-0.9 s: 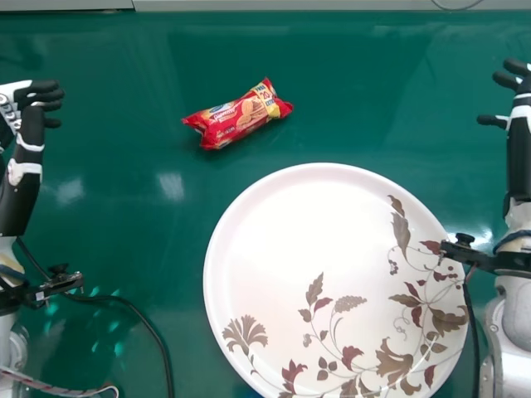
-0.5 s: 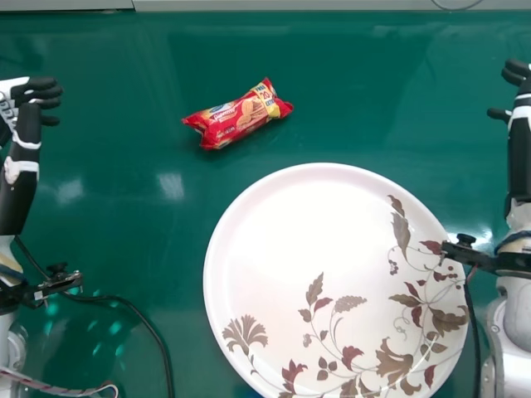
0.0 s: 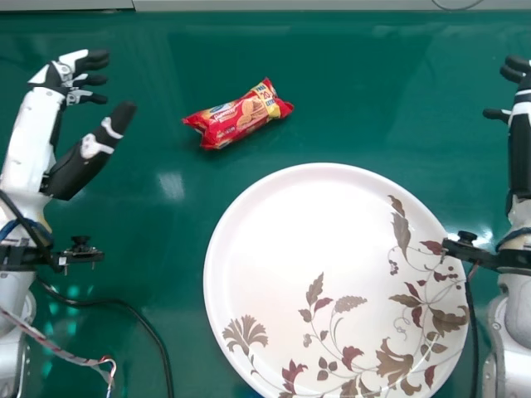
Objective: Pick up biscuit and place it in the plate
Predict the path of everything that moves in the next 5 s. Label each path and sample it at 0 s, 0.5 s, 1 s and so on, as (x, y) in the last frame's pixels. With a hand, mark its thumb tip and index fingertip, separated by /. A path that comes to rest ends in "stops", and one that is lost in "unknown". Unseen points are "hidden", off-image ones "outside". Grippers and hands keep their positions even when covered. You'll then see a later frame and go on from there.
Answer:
red biscuit packet: (237, 115) (237, 115) (237, 115) (237, 115) (238, 112) (240, 111) (241, 109) (241, 109) (241, 109) (242, 104) (242, 102)
left robot hand: (130, 104)/(108, 54) (210, 87)/(184, 33) (250, 85)/(226, 40) (255, 94)/(229, 57) (250, 104)/(222, 71) (254, 103)/(226, 69) (258, 106)/(233, 70) (264, 114)/(240, 75) (258, 123)/(233, 88) stops
right robot hand: (527, 77)/(506, 60) (527, 73)/(505, 56) (529, 73)/(516, 53) (529, 75)/(520, 55) (529, 78)/(517, 58) (529, 78)/(514, 61) (529, 76)/(510, 60) (526, 71)/(505, 55) (527, 73)/(506, 57) (529, 75)/(510, 58) (529, 76)/(511, 61)

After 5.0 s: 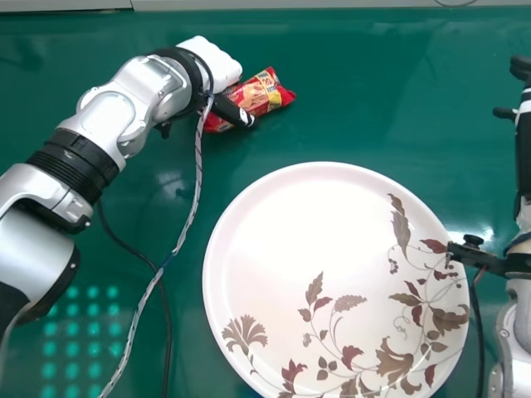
red biscuit packet: (242, 102) (239, 98) (241, 102) (278, 59) (323, 82) (339, 184) (334, 237) (344, 254) (342, 267) (340, 271) (339, 274)
left robot hand: (257, 124)/(236, 86) (251, 117)/(236, 85) (252, 121)/(243, 84) (293, 81)/(277, 32) (334, 114)/(324, 52) (340, 215)/(344, 159) (331, 264)/(343, 210) (337, 282)/(351, 226) (325, 300)/(375, 221) (252, 233)/(307, 166) (166, 145)/(215, 99)
right robot hand: (529, 76)/(511, 61) (529, 74)/(511, 57) (529, 68)/(513, 49) (529, 66)/(508, 50) (525, 63)/(501, 50) (525, 63)/(502, 50) (525, 62)/(503, 49) (524, 60)/(502, 46) (525, 58)/(509, 39) (525, 61)/(510, 42) (526, 65)/(508, 48)

